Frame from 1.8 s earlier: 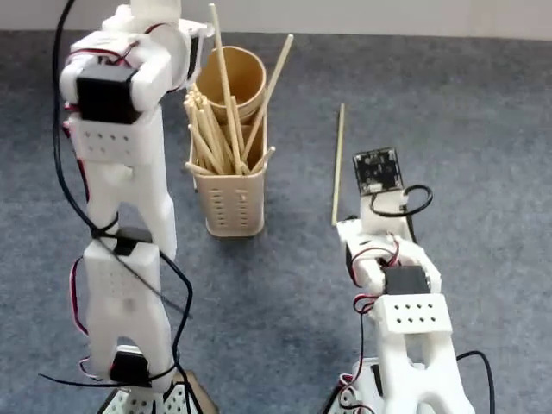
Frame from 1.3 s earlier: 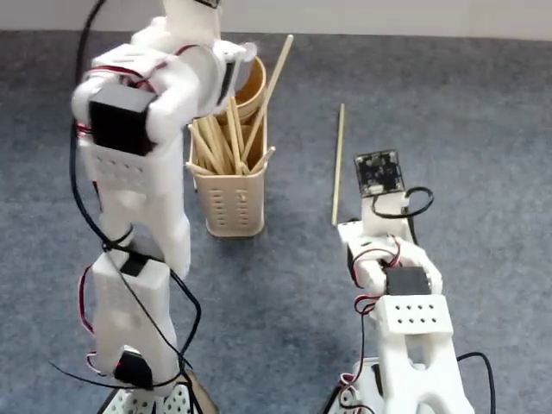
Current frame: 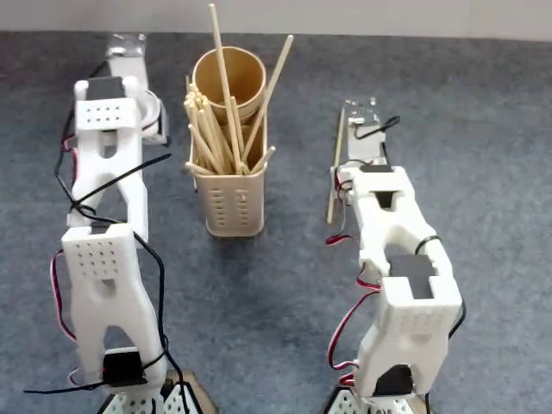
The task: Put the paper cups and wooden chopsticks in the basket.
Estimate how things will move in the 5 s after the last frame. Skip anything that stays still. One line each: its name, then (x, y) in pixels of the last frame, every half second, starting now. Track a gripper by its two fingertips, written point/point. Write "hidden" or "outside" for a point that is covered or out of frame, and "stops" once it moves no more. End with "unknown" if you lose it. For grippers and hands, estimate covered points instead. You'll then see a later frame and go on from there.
wooden chopstick: (336, 164) (331, 162) (330, 162) (329, 161) (329, 161) (329, 161) (333, 162) (373, 122) (412, 81) (439, 77) (394, 61)
wooden chopstick: (191, 133) (191, 133) hidden hidden hidden hidden hidden hidden (220, 19) (243, 18) (252, 24)
left gripper: (164, 140)/(132, 129) (181, 131)/(154, 121) (191, 148)/(171, 142) (193, 147)/(172, 142) (193, 148)/(179, 144) (193, 148)/(185, 145) (194, 148)/(189, 146) (200, 109)/(194, 107) (206, 70)/(199, 68) (236, 61)/(229, 59) (245, 66)/(238, 63)
right gripper: (335, 179)/(379, 164) (326, 175)/(362, 155) (328, 179)/(366, 160) (327, 179)/(365, 160) (328, 176)/(372, 157) (329, 176)/(370, 159) (329, 183)/(336, 179) (358, 171)/(368, 169) (387, 159)/(400, 159) (388, 162)/(402, 162) (364, 139)/(376, 140)

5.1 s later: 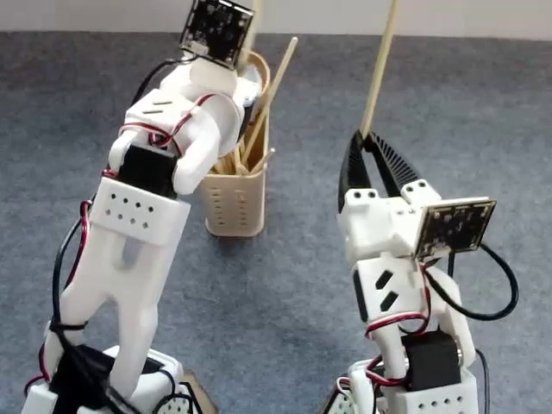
wooden chopstick: (381, 57) (324, 48) (266, 40) (239, 72) (255, 148) (260, 145) (260, 145) (260, 145) (260, 146) (260, 149) hidden
wooden chopstick: (253, 26) hidden hidden hidden hidden hidden (285, 131) (285, 131) (288, 122) (298, 71) (250, 30)
left gripper: (246, 67)/(238, 64) (193, 108)/(184, 106) (140, 148)/(129, 147) (110, 174)/(99, 174) (114, 177)/(104, 177) stops
right gripper: (359, 133)/(370, 134) (309, 112)/(321, 111) (260, 92)/(271, 89) (231, 91)/(255, 82) (239, 105)/(293, 86) (284, 65)/(349, 53) (292, 148)/(346, 128) (281, 178)/(327, 152) (285, 153)/(308, 140) (290, 108)/(300, 105) (244, 65)/(254, 63)

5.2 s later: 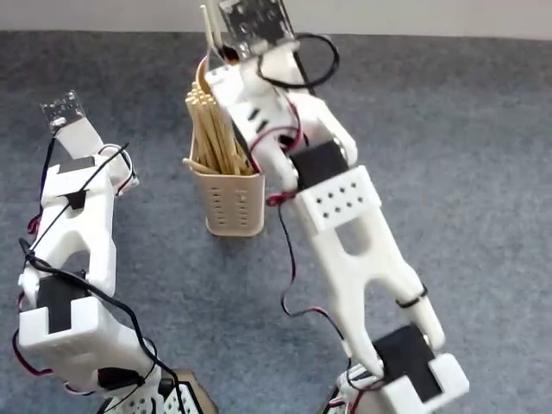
wooden chopstick: (215, 22) (209, 10) (209, 13) (222, 20) (242, 66) (265, 139) (257, 138) stops
wooden chopstick: (221, 90) (220, 90) (216, 91) (216, 91) (217, 91) (216, 92) (211, 94) (236, 90) (236, 90) (240, 90) (256, 91)
left gripper: (119, 178)/(109, 178) (127, 179)/(116, 179) (130, 179)/(119, 179) (134, 182)/(124, 182) (135, 182)/(125, 182) (127, 157)/(117, 157) (123, 74)/(112, 74) (202, 56)/(191, 54) (182, 40)/(170, 37) (192, 46)/(182, 44) (244, 60)/(234, 57)
right gripper: (214, 50)/(224, 48) (204, 23)/(214, 22) (205, 35)/(216, 34) (217, 35)/(229, 34) (232, 92)/(250, 86) (237, 148)/(285, 125) (269, 191)/(323, 160) (315, 227)/(362, 210) (314, 234)/(359, 218) (314, 240)/(358, 223) (314, 241)/(358, 224)

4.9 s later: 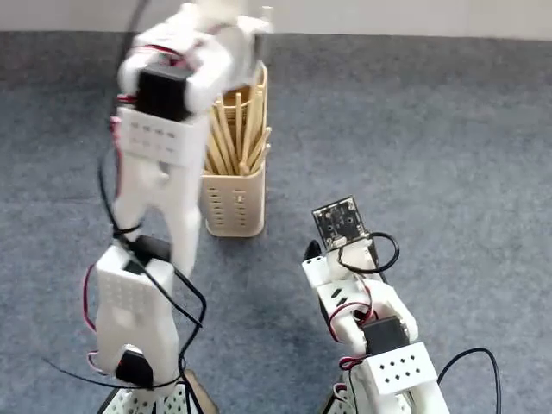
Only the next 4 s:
left gripper: (243, 59)/(233, 56) (249, 64)/(239, 62) (234, 64)/(224, 61) (236, 66)/(226, 63) (182, 64)/(170, 62) (79, 102)/(67, 101) (105, 205)/(93, 205) (145, 272)/(135, 270) (149, 298)/(140, 296)
right gripper: (314, 241)/(358, 224) (314, 241)/(358, 224) (314, 241)/(358, 224) (314, 241)/(358, 224) (322, 240)/(366, 223) (336, 238)/(384, 225) (336, 256)/(382, 243) (363, 281)/(409, 271) (373, 293)/(419, 286)

